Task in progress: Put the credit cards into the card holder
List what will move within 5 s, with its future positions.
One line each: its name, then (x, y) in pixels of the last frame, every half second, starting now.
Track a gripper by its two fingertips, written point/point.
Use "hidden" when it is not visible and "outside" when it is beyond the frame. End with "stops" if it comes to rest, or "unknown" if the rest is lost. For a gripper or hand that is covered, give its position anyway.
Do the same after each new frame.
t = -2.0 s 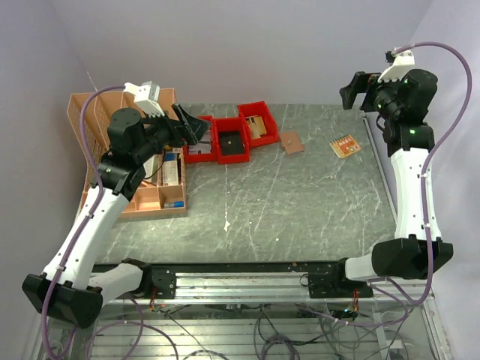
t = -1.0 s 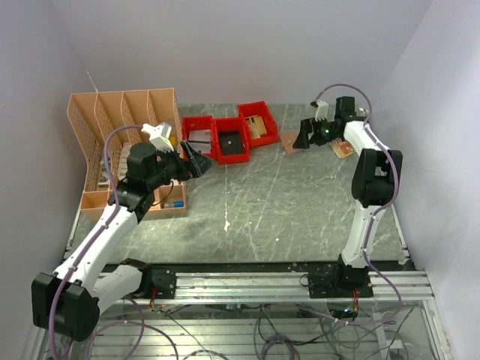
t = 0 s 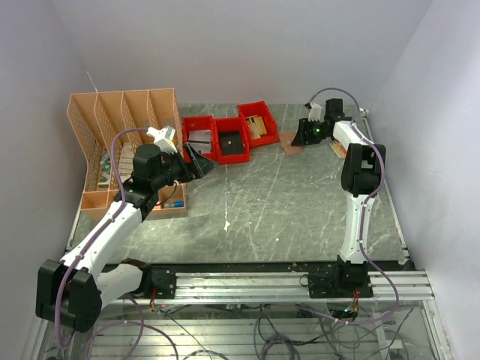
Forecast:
brown leather card holder: (291, 143) (286, 164) (278, 185) (269, 199) (264, 209) (265, 209) (266, 209) (266, 208) (265, 208) (267, 214) (268, 213)
robot's left gripper: (201, 168)/(215, 164) (211, 173)/(225, 171) (218, 183)/(231, 183) (219, 190)/(231, 192) (223, 193)/(235, 195) (244, 204)/(247, 204) (254, 207)/(254, 207) (256, 206)/(256, 206) (246, 198)/(255, 199) (234, 204)/(249, 218) (251, 208)/(263, 226)
robot's right gripper: (292, 146)/(299, 145) (291, 159)/(294, 157) (282, 183)/(283, 180) (272, 196)/(271, 192) (264, 201)/(259, 184) (269, 210)/(260, 197) (267, 212)/(263, 205) (266, 211)/(266, 210) (272, 211)/(271, 210) (278, 216)/(277, 215) (277, 215)/(277, 214)

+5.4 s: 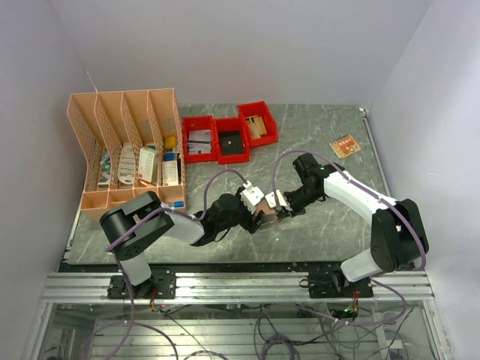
robot's left gripper: (255, 203)/(266, 218) (267, 204)/(267, 204) (254, 199)/(254, 199) (248, 202)/(248, 202) (249, 203)/(249, 203) (250, 203)/(250, 203) stops
robot's right gripper: (278, 218)/(277, 217) (284, 215)/(283, 214) (295, 222)/(293, 218) (293, 219)/(289, 208) (287, 219)/(283, 203) (282, 224)/(277, 206) (282, 226)/(276, 206) (280, 223)/(272, 203) (280, 226)/(273, 206) (274, 214)/(271, 201) (272, 208)/(269, 194)

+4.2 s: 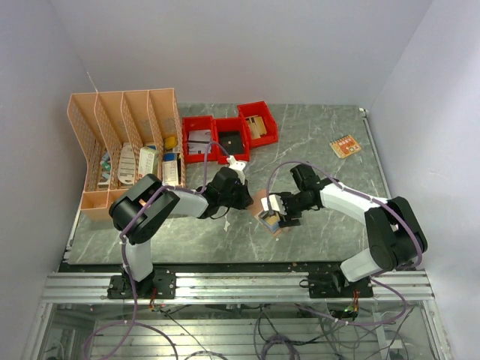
robot's left gripper: (253, 202)/(253, 202) (253, 201)/(253, 201) (254, 202)/(254, 202) (253, 205)/(253, 205) (249, 208)/(249, 208) (251, 208)/(251, 208) (252, 208)/(255, 206) (240, 202)/(250, 201) (260, 198)/(268, 200) (262, 206)/(269, 206) (260, 207)/(267, 207)
robot's right gripper: (279, 225)/(274, 208) (273, 210)/(270, 197) (270, 203)/(269, 190) (263, 185)/(265, 171) (268, 232)/(268, 231) (273, 224)/(273, 223) (287, 197)/(288, 195) (276, 203)/(277, 198) (281, 207)/(282, 203) (276, 209)/(278, 205) (273, 204)/(276, 201)

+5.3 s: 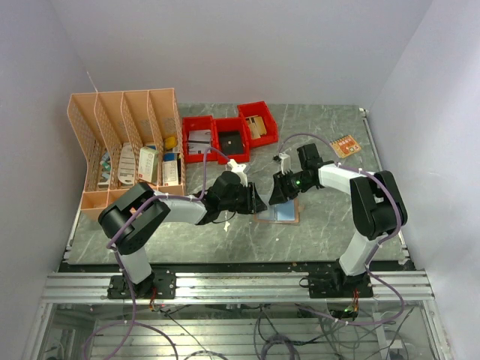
robot's left gripper: (260, 208)/(267, 208) (259, 208)/(265, 208) (256, 209)/(264, 210) (257, 210)/(265, 211) (258, 210)/(266, 210) (260, 210)/(267, 210) (266, 206)/(273, 206) (276, 201)/(283, 201) (285, 201)/(292, 201) stops
robot's right gripper: (270, 203)/(274, 200) (271, 201)/(273, 200) (271, 201)/(273, 200) (270, 202)/(273, 200) (270, 202)/(273, 200) (270, 201)/(273, 199) (272, 199)/(276, 196) (282, 189)/(286, 187) (288, 187)/(292, 186) (284, 191)/(288, 189) (283, 194)/(286, 194)

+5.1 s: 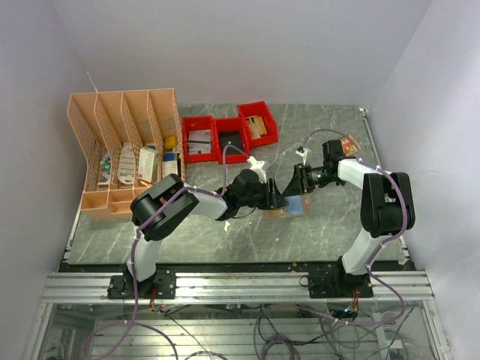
red bin with gold cards: (257, 124) (257, 124) (257, 124) (257, 124) (257, 124) (257, 124) (257, 124) (257, 124) (259, 127) (265, 142) (272, 156)
robot's left gripper: (281, 203)/(288, 204) (273, 204)/(280, 205) (267, 201)/(275, 203) (269, 194)/(276, 195) (267, 196)/(273, 197) (257, 200)/(263, 201) (225, 155)/(239, 155) (206, 162)/(221, 161) (206, 169)/(220, 169) (206, 170)/(220, 170) (215, 175)/(227, 175)
robot's right gripper: (283, 194)/(286, 194) (283, 195)/(287, 194) (292, 193)/(298, 191) (299, 185)/(304, 182) (287, 201)/(288, 201) (279, 201)/(280, 200) (281, 172)/(286, 158) (255, 137)/(262, 124) (265, 132)/(265, 132) (265, 144)/(266, 143) (272, 171)/(272, 171)

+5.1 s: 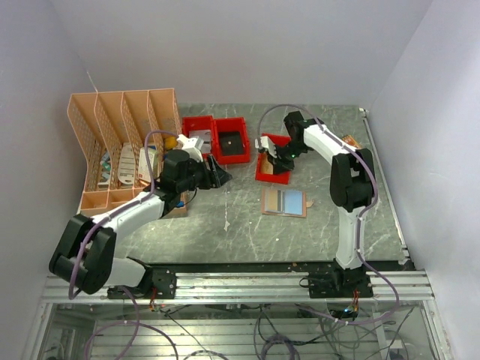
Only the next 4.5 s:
red bin with gold cards: (274, 159) (275, 163) (276, 166) (278, 166) (281, 165) (281, 165) (282, 164) (281, 163) (281, 160) (283, 156)
robot's left gripper: (219, 177)/(230, 176) (243, 180)/(255, 179) (255, 171)/(265, 170) (260, 174)/(268, 174) (266, 176)/(271, 175) stops
robot's right gripper: (274, 175)/(274, 174) (280, 176)/(280, 174) (274, 164)/(281, 162) (267, 165)/(279, 164) (270, 165)/(283, 165) (270, 172)/(283, 171) (270, 171)/(280, 171) (268, 165)/(274, 165) (268, 163)/(276, 163) (268, 159)/(276, 158)

